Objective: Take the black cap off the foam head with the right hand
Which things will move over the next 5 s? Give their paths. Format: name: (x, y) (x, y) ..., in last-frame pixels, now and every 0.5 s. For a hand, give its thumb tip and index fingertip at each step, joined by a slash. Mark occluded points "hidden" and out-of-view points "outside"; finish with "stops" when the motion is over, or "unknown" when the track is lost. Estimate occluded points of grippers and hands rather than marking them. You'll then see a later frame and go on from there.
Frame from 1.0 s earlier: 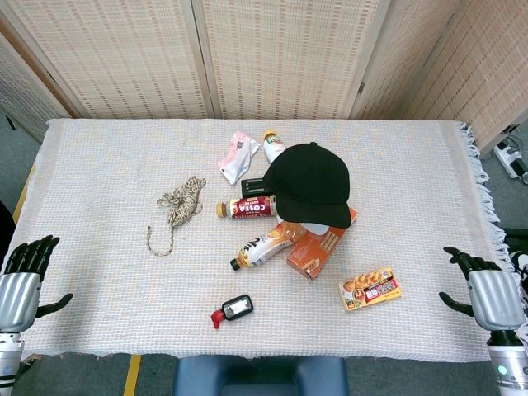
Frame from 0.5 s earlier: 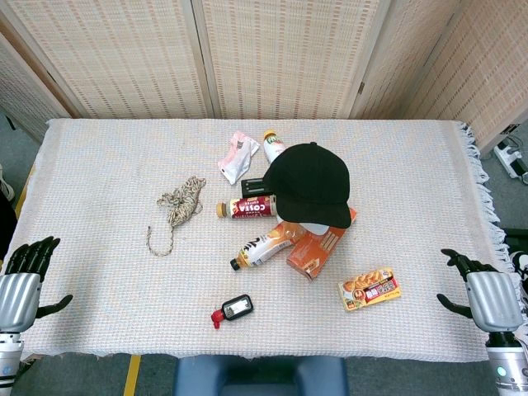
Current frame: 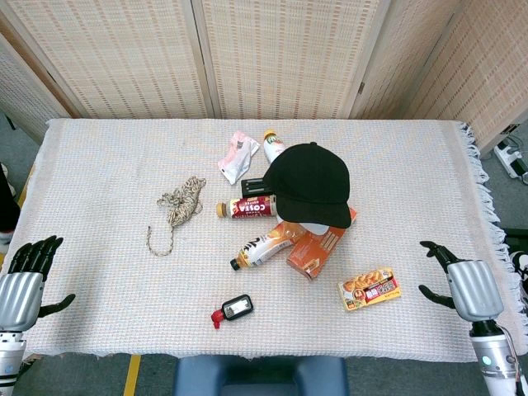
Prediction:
black baseball cap: (309, 185) (309, 185) (309, 185) (309, 183) (310, 176) (319, 164) (326, 151) (325, 141) (356, 144) (380, 181) (379, 201)
left robot hand: (74, 296)/(62, 239) (75, 297)/(64, 240) (75, 298)/(64, 241) (74, 299)/(63, 241) (75, 300)/(64, 243) (78, 300)/(68, 243) (82, 298)/(75, 241) (85, 297)/(78, 241) (88, 297)/(81, 241) (90, 300)/(84, 243) (90, 301)/(84, 244)
right robot hand: (420, 287)/(422, 243) (376, 256)/(376, 206) (344, 239)/(345, 189) (333, 225)/(332, 197) (338, 205)/(336, 191) (354, 181)/(350, 170) (364, 159)/(360, 148) (360, 149)/(355, 136) (388, 152)/(383, 138) (413, 188)/(406, 173) (408, 220)/(402, 195)

